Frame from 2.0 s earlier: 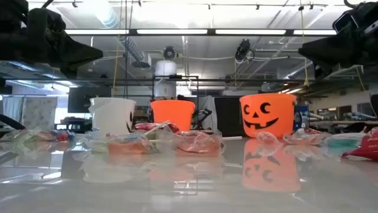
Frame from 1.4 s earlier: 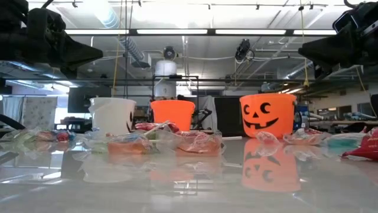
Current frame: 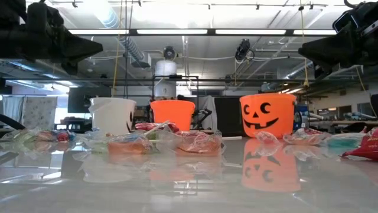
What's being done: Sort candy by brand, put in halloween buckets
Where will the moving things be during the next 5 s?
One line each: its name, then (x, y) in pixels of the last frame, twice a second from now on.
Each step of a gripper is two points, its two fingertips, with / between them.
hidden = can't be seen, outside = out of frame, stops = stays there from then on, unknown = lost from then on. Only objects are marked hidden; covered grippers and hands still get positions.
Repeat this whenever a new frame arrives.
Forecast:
robot's left gripper: (103, 50)/(102, 48) (103, 51)/(102, 50) (103, 64)/(103, 63) (106, 64)/(106, 63) (115, 63)/(117, 62) (128, 66)/(129, 66) (133, 70)/(135, 70) (141, 58)/(142, 57) (146, 80)/(147, 80) (147, 85)/(149, 85) (143, 83)/(144, 82)
robot's right gripper: (302, 49)/(298, 53) (301, 49)/(298, 53) (297, 33)/(294, 38) (285, 58)/(285, 63) (262, 63)/(264, 66) (263, 87)/(267, 88) (288, 106)/(292, 107) (283, 101)/(287, 103) (303, 110)/(307, 110) (310, 126)/(313, 123) (314, 128)/(316, 124)

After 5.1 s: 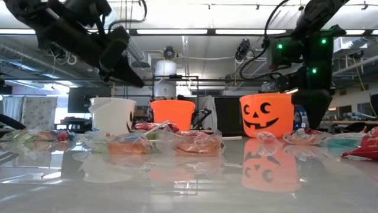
red Skittles packet: (312, 133) (285, 115) (258, 96) hidden hidden hidden hidden hidden hidden hidden hidden
red Skittles packet: (297, 137) (289, 137) (281, 138) (279, 138) (279, 138) (279, 138) (280, 138) (279, 138) (264, 128) (225, 90) (208, 99)
pink lollipop in clear wrapper: (267, 138) (265, 138) (263, 138) (262, 138) (262, 138) (262, 138) (262, 138) (262, 138) (255, 138) (242, 138) (242, 138)
robot's left gripper: (142, 89)/(144, 88) (146, 95)/(147, 94) (155, 84)/(157, 83) (150, 93)/(152, 92) (142, 103)/(144, 103) (142, 103)/(144, 103) (145, 99)/(147, 99) (149, 92)/(152, 91) (154, 85)/(156, 84) (159, 79)/(162, 75) (171, 88)/(174, 78)
robot's right gripper: (315, 130)/(318, 126) (309, 142)/(310, 141) (266, 103)/(266, 103) (256, 79)/(256, 79) (266, 89)/(268, 88) (263, 88)/(267, 86) (290, 125)/(292, 121) (293, 141)/(294, 140) (264, 126)/(264, 127) (227, 87)/(227, 87) (210, 106)/(210, 106)

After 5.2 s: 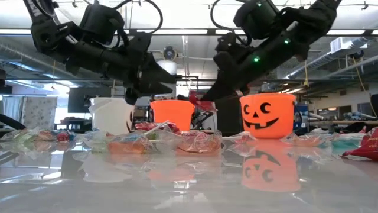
red Skittles packet: (201, 102) (195, 98) (191, 93) (194, 88) (192, 96) (192, 92) (200, 90) (219, 89) (246, 87) (265, 85) hidden
robot's left gripper: (173, 92)/(177, 83) (179, 98)/(184, 90) (186, 86)/(189, 77) (184, 91)/(186, 86) (183, 95)/(183, 95) (186, 83)/(186, 83) (185, 85)/(185, 85) (185, 88)/(185, 84) (157, 75)/(157, 72) (124, 104)/(127, 103) (133, 106)/(132, 104)
robot's right gripper: (202, 102)/(202, 102) (198, 98)/(198, 98) (194, 92)/(194, 92) (194, 84)/(194, 84) (201, 71)/(204, 71) (196, 59)/(196, 74) (193, 81)/(193, 84) (212, 94)/(212, 94) (245, 70)/(245, 70) (268, 86)/(272, 85) (249, 66)/(254, 68)

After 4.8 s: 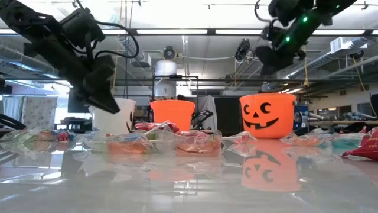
red Skittles packet: (157, 128) (157, 128) (157, 128) (161, 124) (176, 114) (187, 107) (188, 109) (193, 104) (195, 98) (213, 88) hidden
robot's left gripper: (117, 112)/(120, 111) (144, 107)/(141, 102) (145, 120)/(143, 113) (145, 136)/(144, 130) (169, 101)/(169, 101) (181, 83)/(181, 83) (186, 85)/(186, 85) (191, 79)/(191, 79) (196, 70)/(196, 70) (194, 87)/(194, 84) (191, 93)/(191, 90)
robot's right gripper: (261, 75)/(267, 74) (244, 53)/(248, 57) (244, 66)/(248, 70) (246, 69)/(249, 73) (235, 87)/(240, 91) (210, 94)/(212, 94) (199, 79)/(198, 81) (200, 85)/(201, 88) (200, 87)/(201, 89) (214, 91)/(214, 91) (256, 65)/(256, 65)

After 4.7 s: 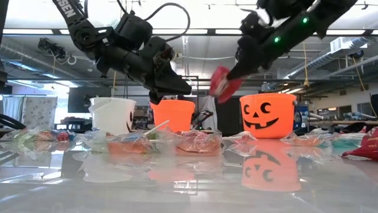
red Skittles packet: hidden hidden hidden hidden hidden hidden hidden (218, 130) (198, 134) (199, 129) (204, 113)
robot's left gripper: (191, 93)/(191, 89) (191, 94)/(192, 91) (191, 94)/(191, 91) (192, 90)/(192, 86) (191, 92)/(191, 88) (190, 95)/(190, 91) (191, 94)/(191, 90) (193, 89)/(193, 86) (180, 105)/(181, 103) (171, 111)/(172, 110) (165, 117)/(166, 117)
robot's right gripper: (229, 77)/(229, 77) (264, 73)/(264, 73) (259, 77)/(263, 78) (302, 102)/(305, 103) (348, 125)/(353, 122) (345, 140)/(348, 139) (293, 98)/(293, 98) (263, 73)/(263, 73) (207, 120)/(211, 120) (198, 142)/(203, 141) (199, 140)/(199, 140)

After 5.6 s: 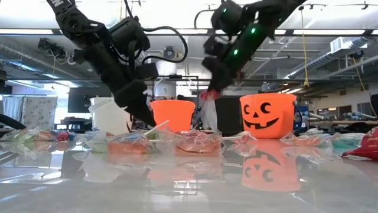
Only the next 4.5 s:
red Skittles packet: (210, 95) (253, 63) (269, 89) hidden hidden hidden hidden hidden hidden hidden
red Skittles packet: hidden hidden hidden hidden hidden hidden hidden (313, 105) (281, 88) (261, 77)
green lollipop in clear wrapper: (347, 139) (347, 139) (347, 139) (347, 139) (347, 139) (342, 139) (335, 139) (312, 134) (296, 133) (303, 138)
robot's left gripper: (154, 125)/(155, 126) (160, 120)/(161, 121) (170, 110)/(171, 110) (179, 99)/(179, 98) (191, 75)/(191, 73) (193, 73)/(192, 70) (192, 75)/(192, 73) (191, 76)/(191, 74) (189, 81)/(189, 79) (188, 84)/(187, 82)
robot's right gripper: (209, 95)/(209, 95) (253, 64)/(254, 64) (267, 83)/(271, 81) (267, 78)/(272, 81) (353, 108)/(353, 107) outside (376, 153)/outside (361, 135)/(361, 135) (280, 89)/(281, 89) (261, 80)/(262, 80)

